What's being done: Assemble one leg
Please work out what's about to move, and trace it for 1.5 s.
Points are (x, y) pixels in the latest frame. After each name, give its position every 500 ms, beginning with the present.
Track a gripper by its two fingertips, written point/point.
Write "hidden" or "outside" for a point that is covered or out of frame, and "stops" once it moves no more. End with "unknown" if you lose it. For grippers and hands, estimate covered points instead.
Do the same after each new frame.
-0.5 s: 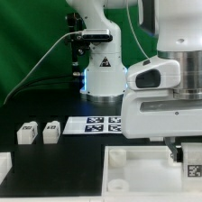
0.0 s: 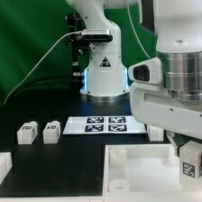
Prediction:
white tagged table leg: (193, 164) (196, 162) (192, 161) (188, 162)
white square tabletop: (154, 171) (154, 168) (151, 167) (149, 170)
gripper: (186, 157)/outside (200, 157)/outside (198, 157)/(196, 167) (200, 146)/(200, 167)

